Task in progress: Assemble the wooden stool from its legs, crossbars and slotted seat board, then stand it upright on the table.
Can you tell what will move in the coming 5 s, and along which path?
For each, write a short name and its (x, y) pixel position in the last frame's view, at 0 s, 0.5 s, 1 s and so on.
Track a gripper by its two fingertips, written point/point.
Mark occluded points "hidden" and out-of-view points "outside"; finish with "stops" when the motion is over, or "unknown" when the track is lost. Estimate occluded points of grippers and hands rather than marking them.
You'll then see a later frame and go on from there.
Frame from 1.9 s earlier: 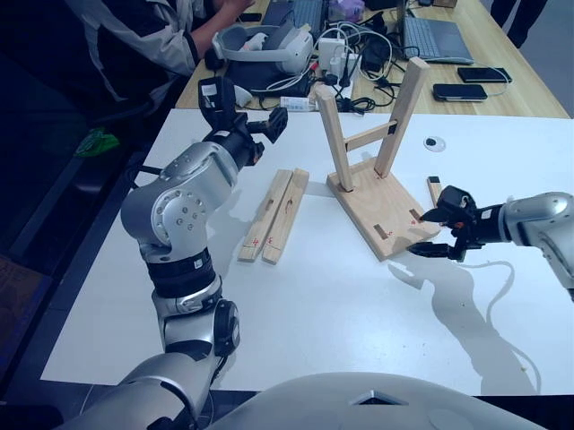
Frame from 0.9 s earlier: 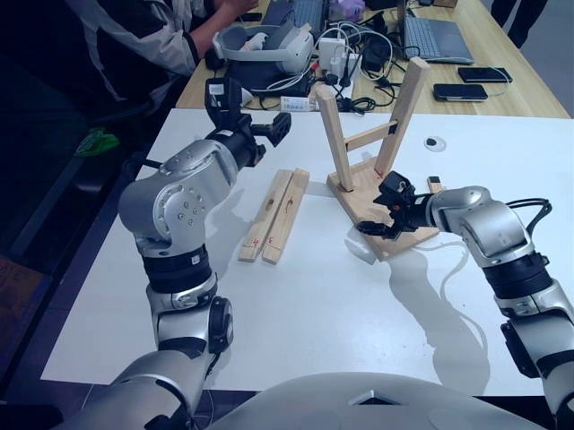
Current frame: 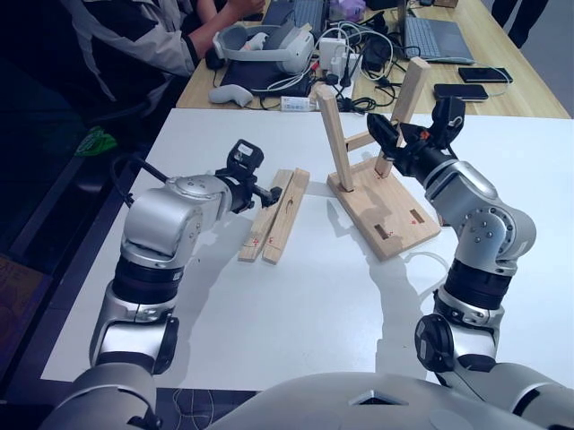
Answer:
left gripper: (242, 179)/(279, 191) (236, 191)/(272, 204) (230, 202)/(265, 216) (224, 213)/(257, 229) (229, 211)/(262, 226) (234, 208)/(267, 223) (250, 151)/(288, 159) (262, 119)/(304, 122) (262, 112)/(304, 115) (259, 111)/(301, 115) (254, 108)/(297, 111)
right gripper: (370, 116)/(401, 125) (364, 115)/(396, 122) (358, 113)/(390, 120) (352, 111)/(385, 118) (356, 111)/(388, 118) (360, 111)/(392, 117) (429, 176)/(462, 181) (451, 212)/(487, 216) (436, 212)/(470, 212) (434, 214)/(459, 213) (436, 215)/(454, 212)

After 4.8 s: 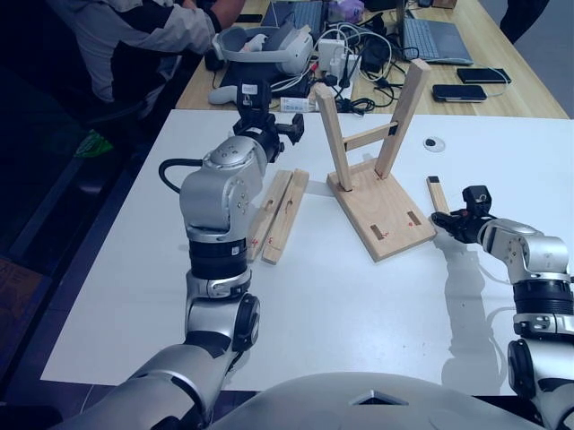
wooden crossbar with black ends: (439, 201) (443, 197) (466, 127) (479, 44) (441, 3) (373, 5) (363, 13) (366, 21) (362, 27) (361, 34) (283, 39)
left gripper: (257, 111)/(300, 115) (251, 104)/(294, 107) (237, 86)/(283, 87) (231, 58)/(279, 55) (271, 17)/(319, 12) (327, 0)/(371, 0) (336, 0)/(377, 0) (338, 0)/(372, 1) (342, 0)/(361, 2) (345, 0)/(359, 4) (255, 9)/(268, 15)
right gripper: (432, 216)/(453, 213) (442, 213)/(455, 211) (466, 152)/(480, 149) (478, 69)/(495, 62) (435, 21)/(457, 12) (369, 26)/(393, 8) (361, 45)/(386, 22) (365, 60)/(393, 34) (370, 68)/(394, 42) (370, 74)/(395, 38) (364, 54)/(413, 20)

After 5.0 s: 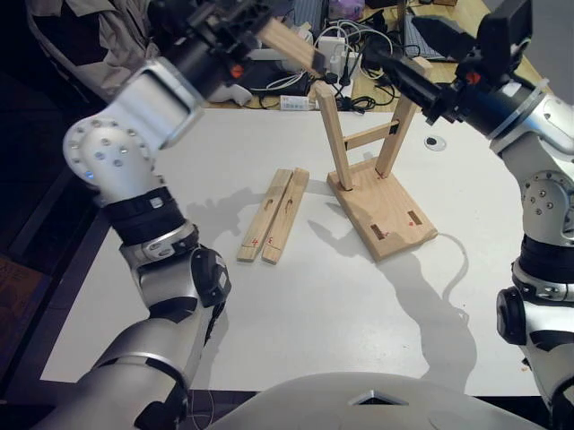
wooden crossbar with black ends: (283, 39) (266, 158) (272, 183) (277, 189) (281, 184) (274, 194) (263, 198) (256, 202) (264, 204) (271, 204) (276, 200)
wooden leg marked 3: (286, 216) (286, 216) (286, 216) (286, 216) (286, 216) (282, 217) (274, 220) (267, 224) (272, 227) (276, 228) (281, 225)
wooden leg marked 4: (265, 215) (265, 215) (265, 215) (265, 215) (265, 215) (263, 215) (256, 214) (251, 213) stops
left gripper: (255, 9)/(268, 15) (248, 131)/(264, 131) (260, 157)/(273, 157) (268, 163)/(279, 164) (272, 158)/(283, 159) (267, 168)/(278, 170) (260, 173)/(272, 176) (255, 178)/(268, 181) (263, 181)/(275, 184) (270, 181)/(282, 184) (274, 178)/(286, 180)
right gripper: (364, 54)/(413, 20) (392, 119)/(421, 111) (406, 150)/(434, 144) (401, 175)/(427, 169) (400, 179)/(427, 173) (401, 175)/(428, 170) (402, 173)/(430, 167) (402, 173)/(431, 167) (401, 185)/(432, 175) (404, 194)/(438, 184) (414, 200)/(449, 193)

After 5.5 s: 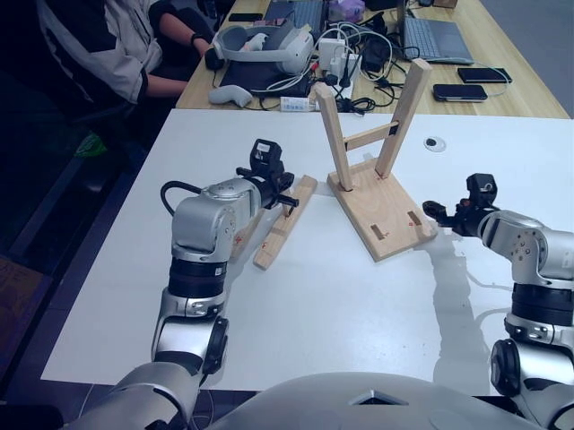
wooden crossbar with black ends: (282, 197) (281, 195) (281, 191) (281, 190) (280, 189) (280, 189) (284, 192) (288, 193) (286, 191) (294, 197) (306, 207)
left gripper: (279, 174)/(291, 176) (279, 173)/(291, 175) (266, 142)/(293, 146) (260, 118)/(292, 121) (264, 109)/(287, 111) (268, 100)/(283, 102) (279, 125)/(288, 127) (281, 150)/(289, 152) (264, 139)/(272, 141) (292, 163)/(300, 165) (317, 180)/(325, 183)
right gripper: (424, 205)/(461, 202) (422, 209)/(459, 206) (420, 211)/(457, 207) (418, 211)/(456, 207) (417, 211)/(455, 207) (416, 211)/(453, 207) (415, 210)/(453, 207) (415, 209)/(453, 206) (416, 209)/(454, 205) (416, 209)/(454, 205) (408, 200)/(445, 197)

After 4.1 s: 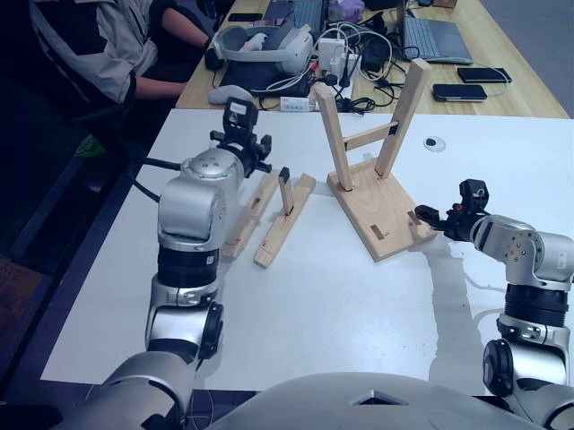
wooden crossbar with black ends: (286, 191) (296, 199) (309, 210) (326, 224) (335, 232) (334, 232) (334, 232) (334, 233) (327, 229) (298, 177) (270, 107)
wooden leg marked 3: (285, 220) (288, 221) (293, 222) (299, 222) (303, 222) (301, 222) (300, 222) (300, 222) (296, 216) (267, 160) (220, 55)
left gripper: (260, 137)/(268, 139) (300, 169)/(309, 171) (317, 179)/(325, 182) (318, 174)/(327, 177) (320, 172)/(330, 175) (325, 173)/(336, 178) (321, 178)/(335, 185) (312, 185)/(329, 194) (307, 185)/(322, 193) (279, 125)/(290, 130) (236, 45)/(248, 50)
right gripper: (416, 209)/(454, 205) (416, 209)/(454, 205) (404, 196)/(441, 192) (383, 174)/(419, 171) (372, 162)/(407, 160) (377, 166)/(412, 164) (379, 168)/(415, 166) (379, 168)/(415, 166) (379, 168)/(415, 166) (378, 167)/(414, 165) (381, 133)/(417, 131)

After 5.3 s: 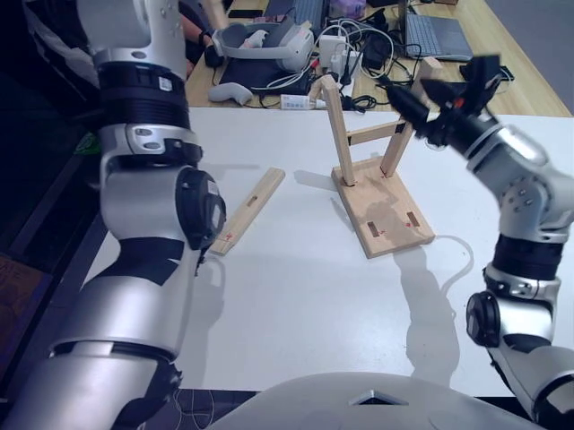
wooden stool seat with two legs attached: (380, 175) (380, 175) (380, 175) (380, 175) (380, 175) (380, 175) (380, 175) (380, 175) (380, 175) (370, 169) (354, 160)
wooden crossbar with black ends: hidden hidden hidden (381, 1) (450, 4) (440, 25) (430, 45) hidden hidden hidden (305, 100)
wooden leg marked 3: (203, 2) (341, 22) (381, 27) (324, 31) (374, 36) (370, 43) (366, 49) (336, 20) (325, 9) (304, 36) (268, 82)
left gripper: outside outside outside outside (361, 0)/(381, 0) (351, 0)/(371, 0) (341, 0)/(361, 0) outside outside outside (225, 74)/(243, 69)
right gripper: (386, 83)/(422, 81) (387, 34)/(415, 21) (363, 59)/(399, 42) (381, 78)/(418, 57) (364, 84)/(394, 64) (374, 103)/(404, 81) (384, 123)/(413, 98) (412, 208)/(433, 183) (419, 253)/(436, 230) (397, 247)/(415, 224) (366, 224)/(385, 201)

